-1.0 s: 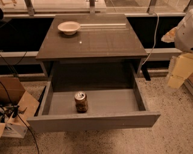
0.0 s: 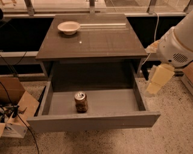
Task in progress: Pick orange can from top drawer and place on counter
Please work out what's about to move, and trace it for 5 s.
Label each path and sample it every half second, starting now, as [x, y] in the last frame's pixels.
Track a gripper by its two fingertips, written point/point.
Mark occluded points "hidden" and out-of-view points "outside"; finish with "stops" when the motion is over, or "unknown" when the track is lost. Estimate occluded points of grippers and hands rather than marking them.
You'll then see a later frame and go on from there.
orange soda can: [81, 102] [81, 102] [81, 102] [81, 102] [81, 102] [81, 102] [81, 102] [81, 102] [81, 102] [80, 102] [89, 89]
robot gripper with yellow fingers: [149, 94]/[146, 50] [137, 97]/[138, 56] [125, 99]/[130, 62] [111, 102]/[119, 68] [103, 101]/[114, 72] [97, 102]/[110, 74] [88, 105]/[101, 79] [79, 108]/[92, 83] [72, 110]/[83, 90] [72, 105]/[78, 93] [81, 90]/[85, 82]

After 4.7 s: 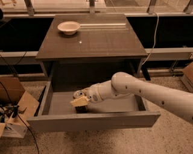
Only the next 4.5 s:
orange soda can: [80, 102] [94, 83] [108, 65] [119, 45] [119, 32] [116, 28] [113, 33] [112, 34] [111, 35] [111, 37]
robot gripper with yellow fingers: [72, 103]/[76, 94] [85, 84]/[90, 75] [98, 64]/[103, 56] [109, 43]/[113, 36] [109, 28]/[113, 23] [107, 22]/[111, 18] [106, 27]/[110, 23] [105, 28]/[109, 24] [101, 28]/[108, 24] [98, 29]/[108, 23]

